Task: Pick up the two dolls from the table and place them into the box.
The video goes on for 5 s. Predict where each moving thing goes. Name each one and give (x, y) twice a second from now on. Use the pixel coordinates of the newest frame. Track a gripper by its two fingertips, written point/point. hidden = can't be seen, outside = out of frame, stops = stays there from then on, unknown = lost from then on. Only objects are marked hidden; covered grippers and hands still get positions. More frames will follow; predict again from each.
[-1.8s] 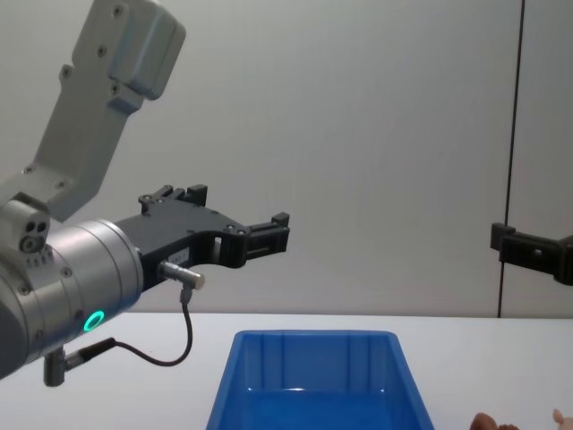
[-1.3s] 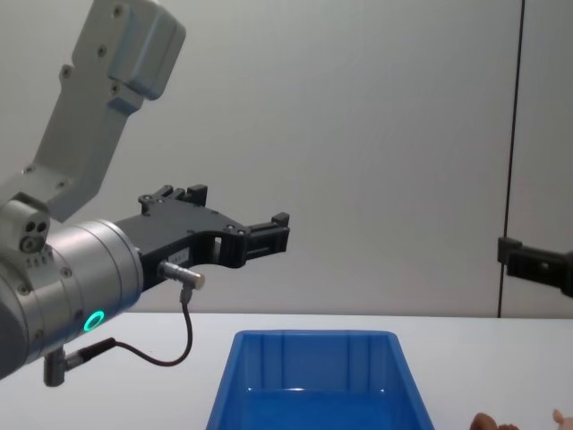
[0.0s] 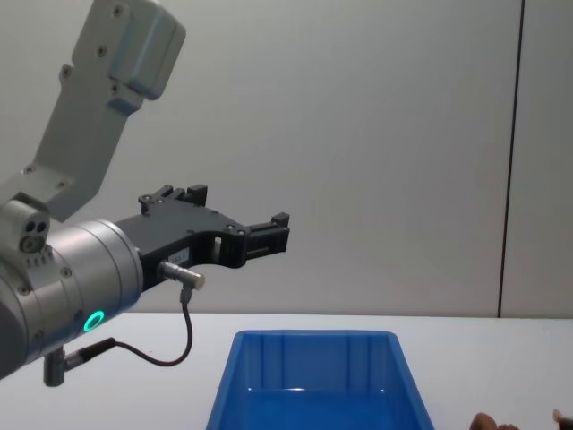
pink pig figurine: (566, 424) (566, 424) (565, 424) (566, 399) (537, 330) (424, 299) (373, 417) (345, 427) stops
robot's right gripper: outside outside outside outside (521, 349)/(547, 343) (408, 324)/(432, 315) (338, 371)/(379, 353) (341, 367)/(407, 338) (414, 370)/(481, 343) (466, 415)/(533, 386) outside

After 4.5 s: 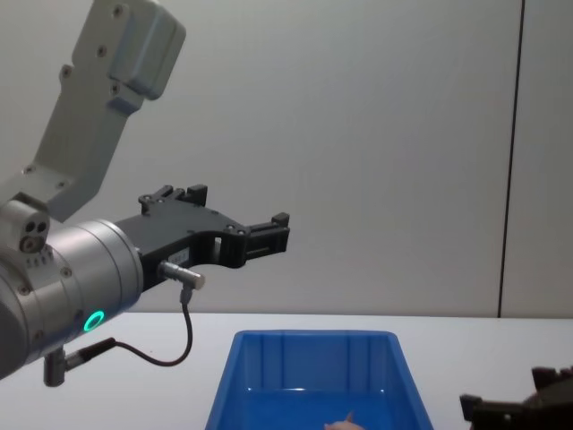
brown animal figurine: hidden (492, 426) (487, 424) (464, 412) (421, 386) (378, 361) (266, 426) (261, 426) stops
robot's left gripper: (199, 193)/(276, 220) (199, 193)/(276, 220) (199, 193)/(276, 220) (199, 193)/(276, 220) (199, 193)/(276, 220) (199, 193)/(276, 219) (199, 193)/(276, 220) (199, 193)/(276, 219) (192, 193)/(268, 221) (136, 220)/(212, 255) (88, 289)/(165, 322)
robot's right gripper: (466, 415)/(533, 386) outside outside outside/(492, 420) (429, 339)/(458, 324) (365, 321)/(394, 305) (340, 351)/(397, 320) (396, 347)/(459, 314) (449, 357)/(511, 322) (464, 360)/(526, 324) (469, 360)/(531, 325)

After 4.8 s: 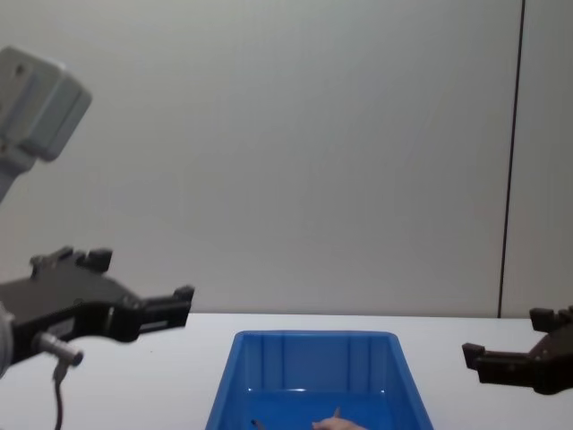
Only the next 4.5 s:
brown animal figurine: (261, 426) (261, 426) (261, 426) (261, 426) (261, 426) (261, 426) (261, 426) (261, 426) (268, 426) (283, 426)
blue rounded toy: hidden hidden hidden hidden hidden hidden hidden hidden (252, 358) (254, 421)
robot's left gripper: (103, 260)/(179, 294) (74, 326)/(152, 358) (72, 387)/(147, 423) outside outside outside (114, 423)/outside (183, 337)/(193, 343) (261, 287)/(291, 305) (262, 255)/(323, 290)

